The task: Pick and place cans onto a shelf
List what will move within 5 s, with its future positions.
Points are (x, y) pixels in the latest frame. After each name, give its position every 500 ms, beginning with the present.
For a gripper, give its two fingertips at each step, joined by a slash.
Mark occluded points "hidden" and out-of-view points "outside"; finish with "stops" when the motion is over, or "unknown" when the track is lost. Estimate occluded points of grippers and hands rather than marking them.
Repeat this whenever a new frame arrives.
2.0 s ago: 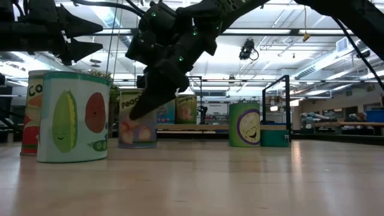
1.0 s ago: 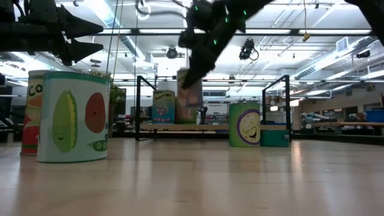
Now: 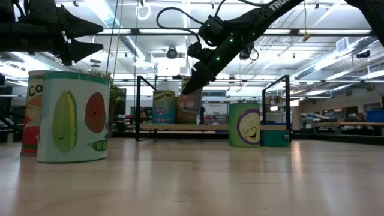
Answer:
peaches can: (191, 95) (189, 93) (189, 94) (191, 98) (192, 102) (193, 106) (193, 107) (193, 107) (185, 108) stops
robot's left gripper: (103, 47)/(103, 30) (103, 47)/(103, 30) (103, 47)/(103, 30) (103, 47)/(103, 30) (103, 47)/(103, 29) (103, 47)/(103, 29) (103, 47)/(103, 30) (103, 47)/(103, 30) (103, 47)/(103, 30) (104, 50)/(103, 33) (90, 63)/(61, 32)
robot's right gripper: (183, 93)/(187, 93) (181, 92)/(185, 91) (181, 94)/(186, 95) (183, 101)/(187, 103) (180, 99)/(184, 99) (182, 101)/(186, 101) (180, 87)/(184, 87) (207, 90)/(208, 88) (199, 103)/(205, 96) (197, 98)/(200, 96) (212, 92)/(210, 86)

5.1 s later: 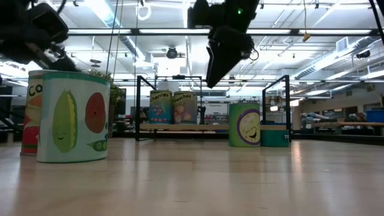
red and yellow corn can: (46, 113) (46, 113) hidden hidden hidden (179, 118) (198, 119) (218, 119) (221, 119) (222, 119) (219, 120)
white mixed vegetables can: (74, 117) (74, 117) (74, 117) (90, 117) (116, 117) (132, 117) stops
robot's left gripper: (80, 76)/(47, 43) (45, 114)/(6, 91) (69, 130)/(41, 117) (119, 132)/(109, 127) (156, 129)/(152, 132) (205, 123)/(208, 129) (235, 117)/(242, 122) (219, 103)/(223, 109) (184, 97)/(188, 101) (179, 104)/(182, 99) (180, 101)/(186, 89)
robot's right gripper: (210, 88)/(208, 84) (205, 78)/(206, 77) (206, 78)/(207, 76) (206, 79)/(206, 77) (230, 88)/(225, 83) (253, 86)/(248, 83) (269, 83)/(264, 82) (257, 78)/(253, 81) (238, 88)/(232, 86) (219, 94)/(214, 97) (215, 106)/(212, 107)

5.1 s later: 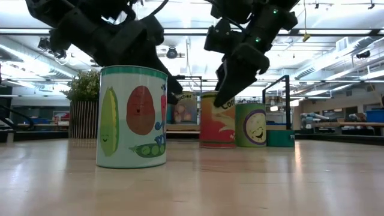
red and yellow corn can: (218, 120) (216, 107) (215, 96) (213, 98) (211, 101) (209, 106) stops
white mixed vegetables can: (132, 117) (132, 117) (132, 117) (132, 117) (132, 117) (132, 117) (132, 117) (132, 117) (132, 117) (148, 118) (227, 122)
robot's left gripper: (178, 101)/(183, 90) (173, 66)/(175, 54) (157, 83)/(160, 70) (152, 78)/(154, 62) (153, 77)/(155, 59) (153, 78)/(154, 61) (153, 77)/(155, 60) (149, 86)/(147, 70) (112, 112)/(83, 92) (87, 142)/outside (194, 124)/(187, 107)
robot's right gripper: (215, 105)/(212, 105) (204, 72)/(208, 73) (210, 90)/(214, 91) (207, 88)/(212, 90) (206, 88)/(211, 91) (203, 96)/(209, 98) (199, 91)/(208, 95) (202, 72)/(209, 78) (192, 43)/(191, 56) (201, 56)/(200, 66) (223, 68)/(217, 76)

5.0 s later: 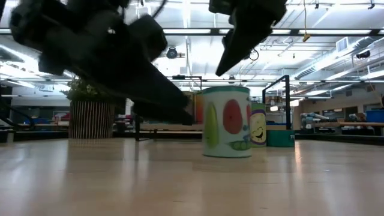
white mixed vegetables can: (227, 122) (230, 122) (228, 122) (226, 122) (226, 97) (225, 65) (219, 80) (214, 92) (213, 100) (212, 108) (212, 111)
robot's left gripper: (194, 124)/(187, 107) (199, 127)/(198, 112) (195, 125)/(192, 110) (200, 116)/(200, 98) (199, 113)/(198, 94) (178, 77)/(173, 60) (151, 66)/(149, 49) (129, 55)/(127, 39) (115, 55)/(113, 38) stops
robot's right gripper: (223, 68)/(217, 76) (225, 60)/(211, 70) (271, 100)/(251, 101) (230, 103)/(222, 108) (219, 121)/(212, 122) (221, 44)/(223, 46) (221, 77)/(225, 78) (204, 99)/(207, 101) (203, 104)/(203, 106) (203, 104)/(203, 107) (207, 106)/(207, 110)

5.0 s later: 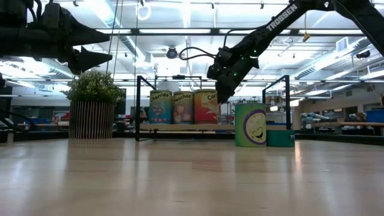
green can with smiling face: (250, 125) (250, 125) (250, 125) (250, 125) (260, 125) (254, 118) (244, 109) (237, 105) (232, 108) stops
short teal tuna can: (280, 138) (280, 138) (280, 138) (280, 138) (287, 138) stops
robot's left gripper: (113, 57)/(110, 39) (112, 58)/(111, 40) (113, 60)/(110, 43) (112, 63)/(110, 45) (112, 64)/(110, 47) (112, 64)/(110, 47) (112, 64)/(110, 46) (112, 65)/(110, 47) stops
robot's right gripper: (207, 106)/(207, 110) (209, 91)/(209, 94) (224, 84)/(223, 90) (223, 96)/(218, 100) (240, 116)/(236, 117) (260, 120)/(253, 121) (240, 105)/(239, 105) (230, 101)/(235, 101) (224, 100)/(229, 101) (221, 90)/(226, 92) (227, 102)/(234, 99)

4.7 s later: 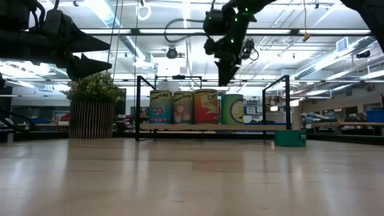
short teal tuna can: (290, 138) (290, 138) (290, 138) (290, 138) (290, 138) (290, 138) (281, 132) (258, 118) (252, 116) stops
robot's left gripper: (112, 66)/(110, 48) (112, 68)/(110, 50) (111, 71)/(110, 54) (111, 72)/(110, 53) (111, 72)/(110, 52) (111, 72)/(110, 52) (111, 72)/(110, 52) (111, 72)/(109, 51) (111, 72)/(109, 51) (112, 70)/(109, 51) (110, 56)/(106, 37)
robot's right gripper: (219, 86)/(224, 86) (222, 109)/(229, 107) (223, 88)/(229, 88) (231, 82)/(229, 87) (268, 122)/(258, 120) (291, 139)/(277, 135) (280, 130)/(271, 127) (259, 118)/(257, 116) (251, 118)/(249, 116) (251, 99)/(251, 97) (253, 72)/(253, 76)

